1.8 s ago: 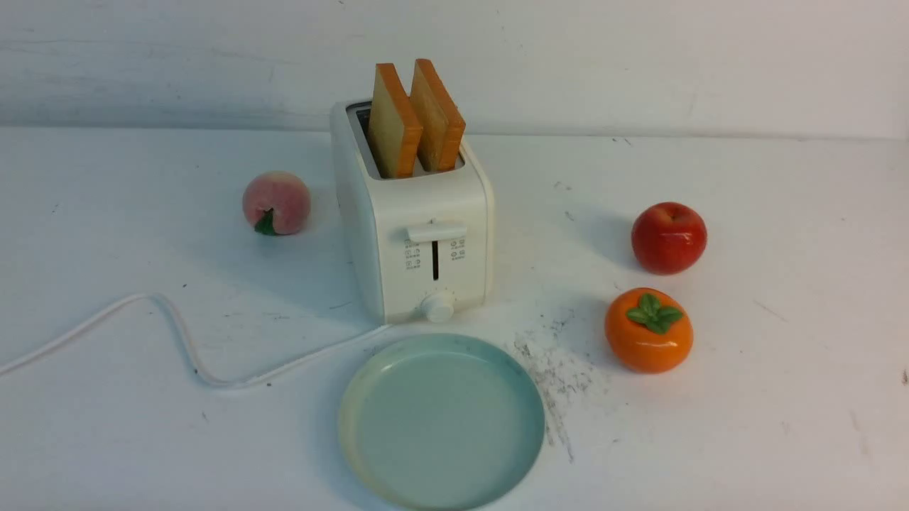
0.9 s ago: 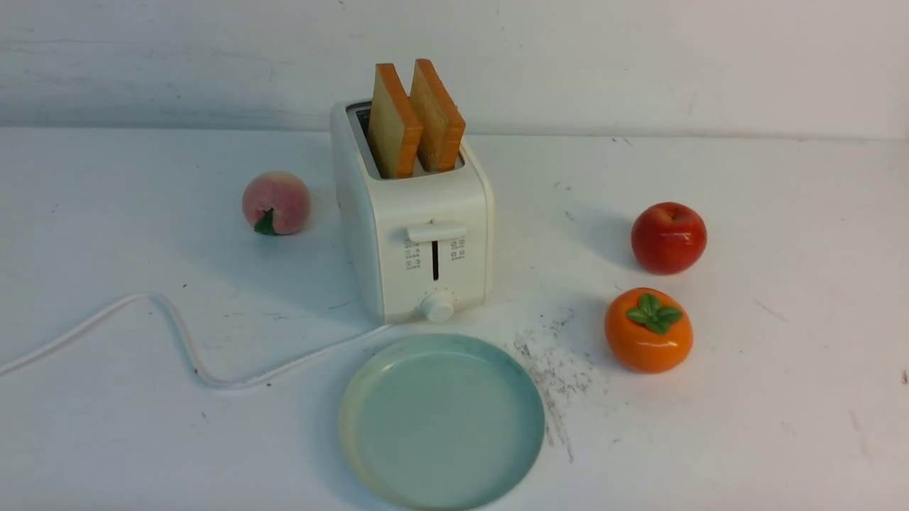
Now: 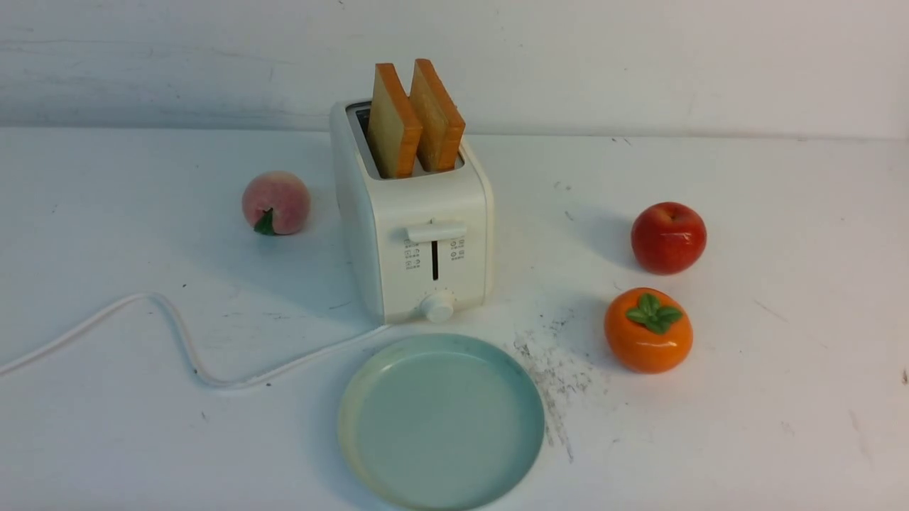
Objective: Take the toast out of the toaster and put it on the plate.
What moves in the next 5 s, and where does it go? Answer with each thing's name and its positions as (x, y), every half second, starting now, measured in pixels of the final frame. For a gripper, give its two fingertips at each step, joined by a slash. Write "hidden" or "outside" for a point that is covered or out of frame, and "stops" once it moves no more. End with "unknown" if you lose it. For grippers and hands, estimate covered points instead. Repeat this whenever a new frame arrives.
slice of toast: (438, 121) (438, 121) (438, 121) (438, 121) (438, 121) (438, 121) (438, 121) (438, 121) (439, 121) (440, 121) (449, 63)
robot's left gripper: outside (42, 494)/(20, 466) (26, 483)/outside outside (232, 473)/(232, 473) (305, 502)/(305, 502) (305, 493)/(305, 493) (293, 508)/(293, 508) (290, 503)/(290, 503) stops
robot's right gripper: outside outside outside outside (903, 447)/(905, 448) (764, 321)/(767, 322) (516, 98)/(522, 97) (457, 96)/(491, 91) (440, 99)/(473, 99) (439, 109)/(464, 110) (449, 102)/(457, 103)

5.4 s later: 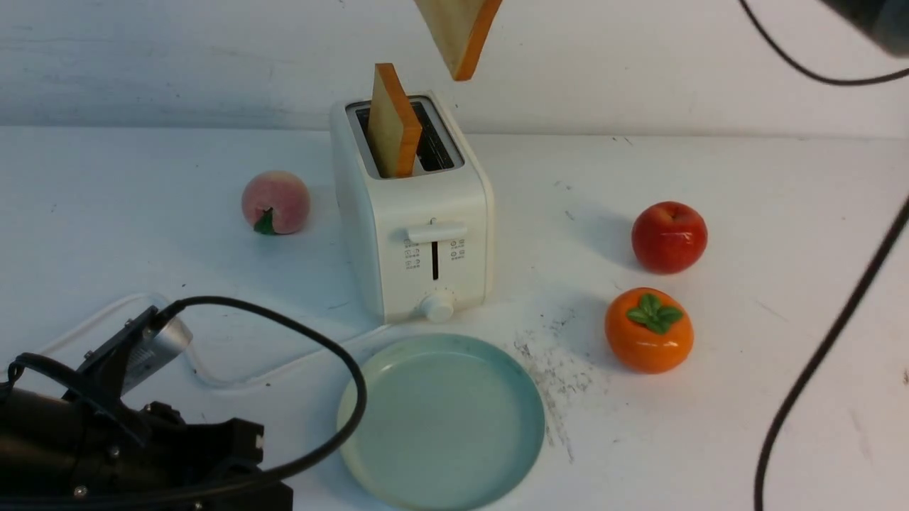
slice of toast: (457, 6) (739, 31) (673, 324) (449, 343) (425, 397) (422, 414) (439, 430) stops
robot's left gripper: (283, 509)/(287, 508) (283, 509)/(287, 508) (282, 509)/(288, 507) (282, 508)/(289, 504) (281, 500)/(290, 496) (280, 498)/(290, 494) (278, 494)/(289, 489) (275, 476)/(287, 470) (276, 441)/(288, 433) (319, 265)/(320, 265) (344, 147)/(344, 147)
robot's right gripper: outside outside (693, 242)/(702, 242) (487, 291)/(492, 292) (451, 351)/(456, 350) (455, 370)/(467, 368) (471, 382)/(509, 370) (617, 278)/(626, 277) outside outside (885, 351)/(891, 352)

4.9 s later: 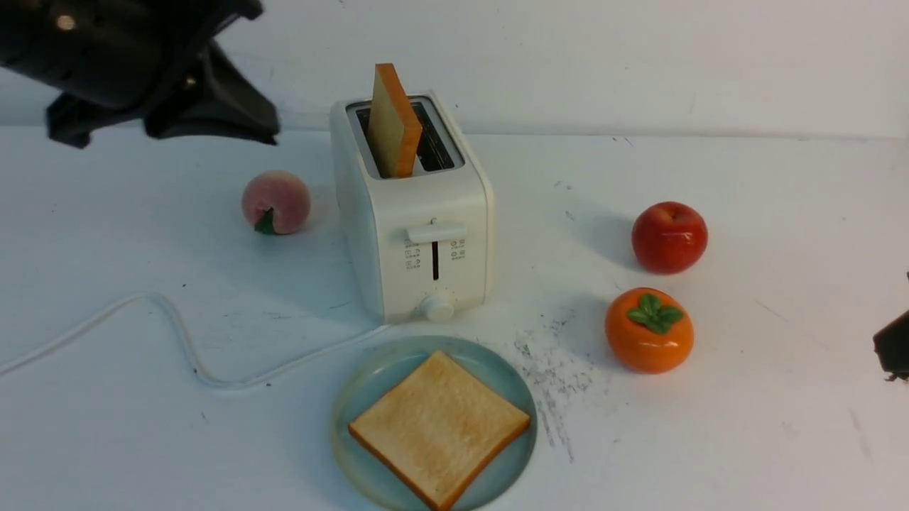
slice of toast: (395, 125) (395, 125) (395, 125) (393, 125) (387, 125) (375, 90) (357, 3) (344, 134) (332, 265) (326, 372) (342, 381)
robot's left gripper: (275, 127)/(275, 127) (421, 156)/(421, 156) (396, 135)/(430, 131) (393, 131)/(432, 130) (381, 134)/(418, 133) (386, 111)/(399, 111) outside outside (295, 211)/(312, 214) (325, 327)/(341, 327) (333, 350)/(348, 351)
robot's right gripper: (886, 351)/(892, 352) (888, 352)/(896, 353) (888, 353)/(899, 353) (887, 353)/(900, 353) (886, 353)/(901, 353) (885, 353)/(902, 353) (887, 354)/(905, 353) stops

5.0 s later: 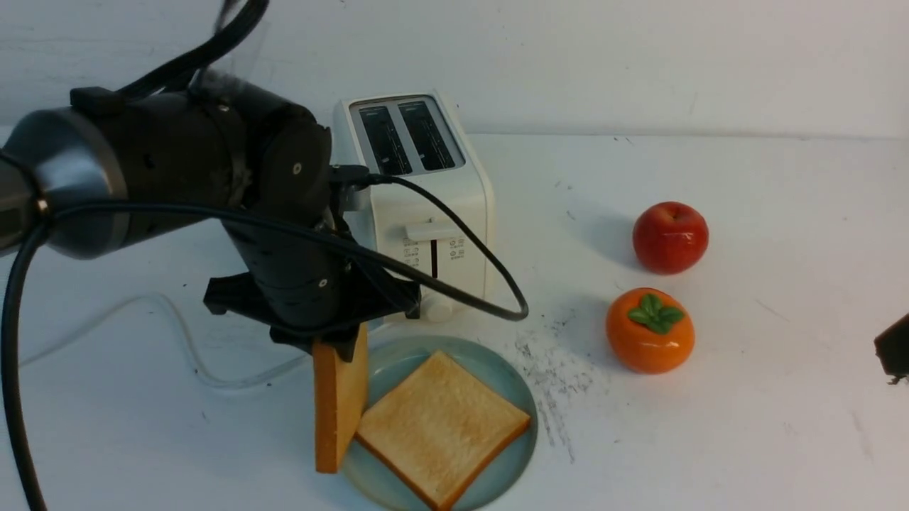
slice of toast: (439, 430) (439, 430) (439, 430) (430, 431) (412, 431) (408, 431) (408, 431) (410, 432) (418, 438) (432, 447) (448, 456)
slice of toast: (341, 380) (356, 383) (369, 391) (374, 399) (367, 403) (367, 405) (369, 403) (374, 401) (382, 403) (395, 403) (406, 412)
pale green plate: (433, 424) (433, 424) (433, 424) (424, 425) (407, 426) (402, 426) (402, 426) (403, 427) (411, 432) (425, 440) (442, 451)
robot's left gripper: (332, 350)/(348, 351) (351, 352)/(366, 351) (376, 351)/(391, 350) (395, 372)/(428, 366) (389, 376)/(427, 370) (385, 374)/(435, 365) (384, 377)/(441, 367) (378, 379)/(449, 366) (393, 384)/(463, 370) (404, 384)/(474, 369) (409, 397)/(483, 381)

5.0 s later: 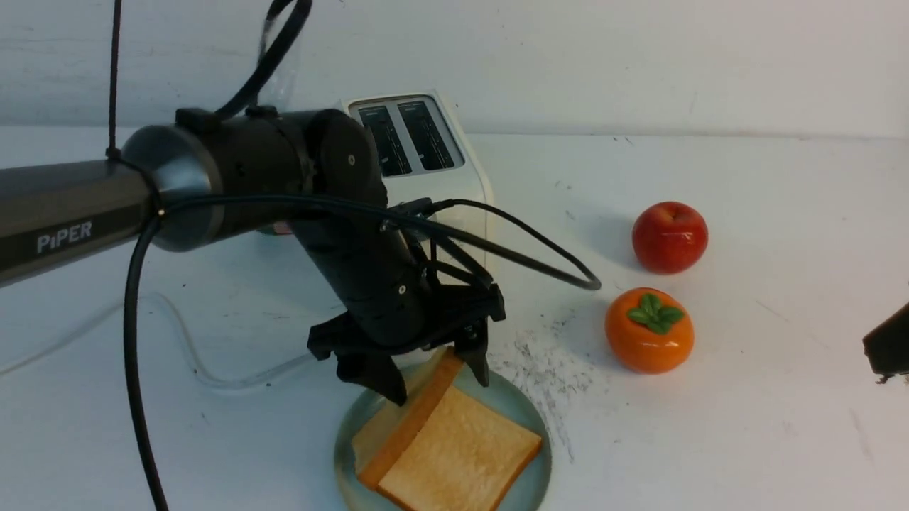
slice of toast: (406, 413) (445, 439) stops
robot's left gripper: (410, 394)/(485, 378) (414, 355)/(486, 343) (465, 278)/(465, 278) (466, 274)/(466, 274) (464, 277)/(464, 277) (463, 277)/(463, 277) (469, 269)/(469, 269) (416, 178)/(416, 178) (206, 429)/(206, 429) (150, 438)/(150, 438) (140, 446)/(141, 446)
robot's right gripper: (874, 354)/(908, 354) (874, 354)/(908, 354) outside outside outside outside outside outside stops

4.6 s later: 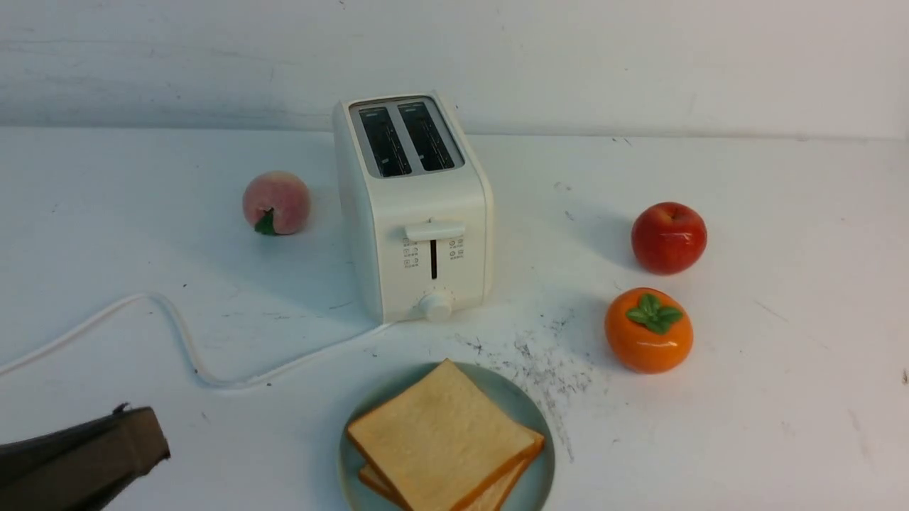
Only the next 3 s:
robot's left gripper: (151, 432)/(151, 432) (141, 453)/(143, 454) outside outside stops

